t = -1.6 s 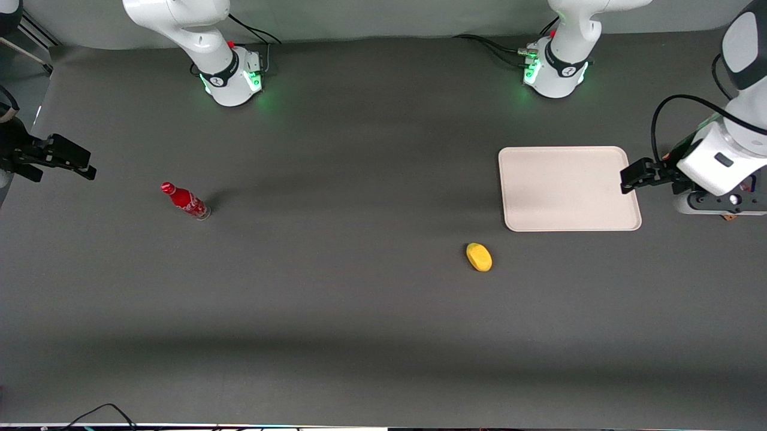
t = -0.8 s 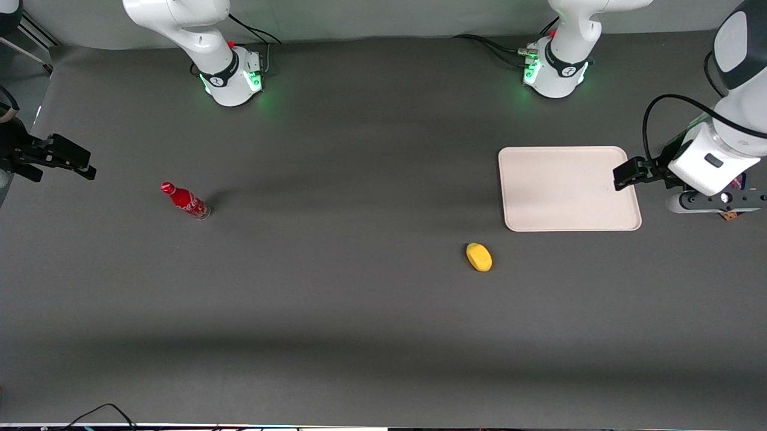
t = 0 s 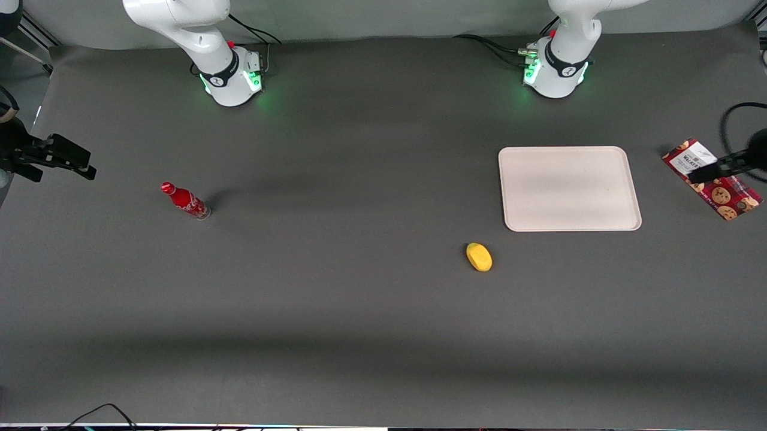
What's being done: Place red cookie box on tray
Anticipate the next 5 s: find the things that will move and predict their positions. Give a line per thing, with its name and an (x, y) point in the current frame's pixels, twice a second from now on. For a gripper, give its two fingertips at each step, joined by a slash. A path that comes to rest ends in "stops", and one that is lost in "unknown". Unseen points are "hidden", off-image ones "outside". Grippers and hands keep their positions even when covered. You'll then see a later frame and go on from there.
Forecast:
red cookie box: (713, 180) (713, 180) (713, 180) (713, 180) (713, 180) (713, 180) (713, 180) (717, 181) (721, 183) (726, 184) (762, 172)
gripper: (691, 178)/(735, 164) outside outside outside (730, 171)/(751, 152) (718, 177)/(736, 160) (710, 185)/(727, 168) (704, 188)/(719, 173) (705, 185)/(707, 182) (714, 188)/(715, 187) outside

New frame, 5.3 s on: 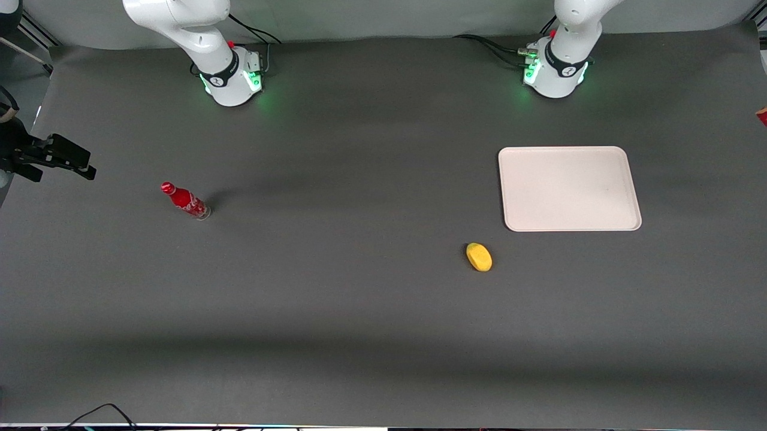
red cookie box: hidden (766, 168) (703, 176) (661, 169) (650, 168) (637, 173) (629, 175) (622, 176) stops
gripper: outside outside (696, 181)/(700, 181) (654, 175)/(658, 175) (644, 171)/(647, 171) (633, 177)/(636, 177) (617, 180)/(620, 180) (612, 180)/(615, 180) (603, 180)/(627, 180) (604, 180)/(637, 181) (645, 179)/(687, 181)

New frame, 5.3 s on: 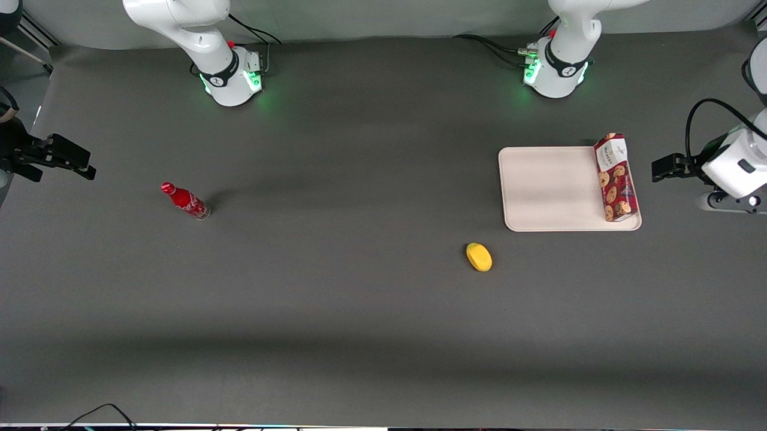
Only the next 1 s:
gripper: (655, 177)/(703, 180) (666, 162)/(718, 164) (647, 161)/(697, 163)

